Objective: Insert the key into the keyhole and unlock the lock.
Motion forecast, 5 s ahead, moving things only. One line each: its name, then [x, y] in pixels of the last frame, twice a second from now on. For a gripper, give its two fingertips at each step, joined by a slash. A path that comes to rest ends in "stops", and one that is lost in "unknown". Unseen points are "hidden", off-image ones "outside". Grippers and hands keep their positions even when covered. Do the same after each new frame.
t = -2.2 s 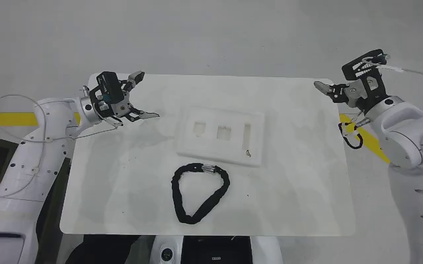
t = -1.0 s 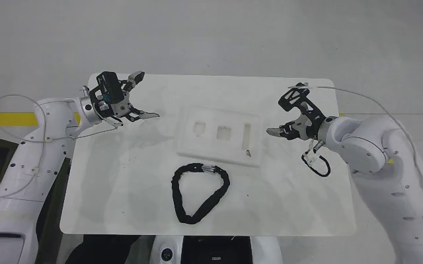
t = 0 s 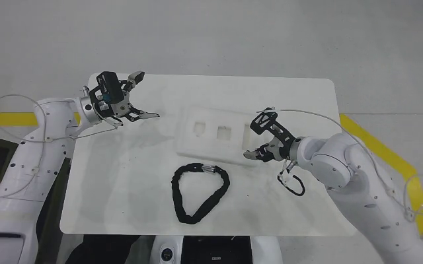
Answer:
white foam tray with slots: [220, 136] [220, 136] [220, 136] [220, 136] [220, 136] [220, 136] [223, 134] [229, 131] [237, 129] [235, 129] [233, 133]
robot's right gripper: [243, 158]/[271, 130] [236, 161]/[265, 136] [229, 166]/[261, 147] [229, 162]/[255, 149] [238, 157]/[252, 152] [241, 155]/[250, 152] [248, 152]/[249, 152] [263, 144]/[264, 144] [268, 141]/[268, 141] [269, 141]/[269, 141] [270, 144]/[270, 144]

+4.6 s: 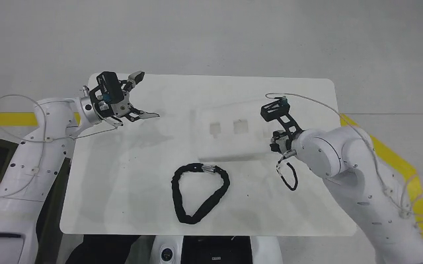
small metal key: hidden hidden hidden [261, 143] [265, 147] [270, 146] stops
robot's left gripper: [142, 71]/[159, 117] [142, 71]/[159, 117] [142, 71]/[159, 117] [142, 71]/[159, 117] [142, 71]/[159, 117] [165, 92]/[172, 138] [189, 137]/[181, 182] [193, 149]/[180, 195] [201, 165]/[185, 209] [204, 169]/[187, 211] [205, 161]/[190, 202]
robot's right gripper: [271, 141]/[272, 141] [268, 144]/[268, 144] [263, 138]/[263, 138] [257, 144]/[257, 144] [267, 148]/[267, 147] [270, 147]/[270, 147] stops

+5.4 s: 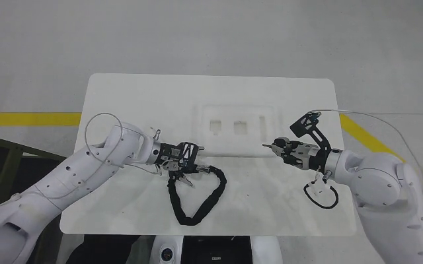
small metal key: [270, 146] [270, 146] [270, 146] [270, 146] [270, 146] [270, 146] [270, 146] [260, 147] [242, 161] [233, 165] [227, 166]
black chain lock: [197, 194] [197, 194] [197, 194] [197, 194] [197, 194] [198, 194] [198, 194] [199, 193] [202, 187] [203, 185] [204, 184]
robot's left gripper: [202, 146]/[190, 186] [204, 160]/[186, 199] [202, 158]/[187, 197] [202, 161]/[192, 188] [203, 160]/[198, 182] [202, 166]/[201, 173] [206, 166]/[206, 168] [206, 164]/[206, 167] [207, 161]/[207, 163] [211, 159]/[211, 161] [207, 158]/[207, 161]
robot's right gripper: [270, 147]/[270, 147] [270, 147]/[270, 147] [270, 147]/[270, 147] [270, 147]/[270, 147] [270, 147]/[270, 147] [270, 147]/[270, 147] [270, 147]/[270, 147] [262, 149]/[262, 148] [242, 164]/[242, 164] [230, 171]/[230, 170] [228, 168]/[228, 167]

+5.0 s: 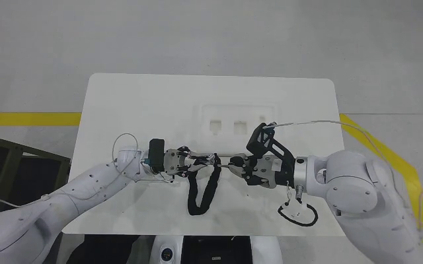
small metal key: [227, 166] [223, 162] stops
robot's right gripper: [228, 168]/[228, 167] [224, 163]/[225, 163] [221, 164]/[222, 164] [222, 163]/[222, 162] [223, 164]/[224, 164] [223, 166]/[223, 165] [223, 166]/[223, 165] [221, 163]/[221, 162] [218, 160]/[218, 160] [215, 162]/[215, 162] [210, 175]/[223, 145]

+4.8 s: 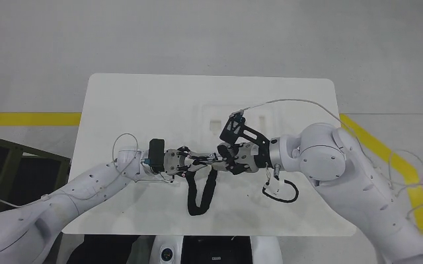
robot's right gripper: [211, 169]/[218, 154] [220, 171]/[234, 141] [231, 163]/[233, 161] [228, 164]/[229, 162] [226, 164]/[227, 163] [223, 163]/[224, 163] [219, 170]/[225, 155] [225, 168]/[235, 137] [239, 188]/[249, 134] [238, 188]/[247, 132] [234, 192]/[236, 140]

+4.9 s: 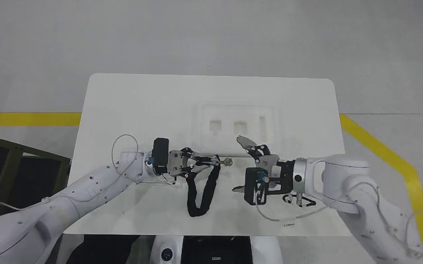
small metal key: [224, 162] [227, 157] [228, 161] [227, 165] [227, 167] [226, 167] [222, 161] [210, 144] [201, 135] stops
robot's left gripper: [210, 159]/[210, 161] [212, 157]/[212, 159] [215, 161]/[214, 163] [215, 161]/[215, 163] [216, 163]/[216, 165] [215, 163]/[215, 165] [214, 161]/[214, 163] [188, 141]/[188, 143] [191, 137]/[191, 138] [178, 118]/[193, 150] [141, 88]/[164, 124]
robot's right gripper: [234, 193]/[236, 140] [234, 187]/[236, 138] [229, 168]/[230, 152] [226, 170]/[226, 161] [223, 171]/[224, 164] [222, 170]/[222, 169] [220, 187]/[228, 148] [235, 186]/[250, 138] [242, 191]/[258, 143] [248, 188]/[266, 143] [279, 157]/[311, 121]

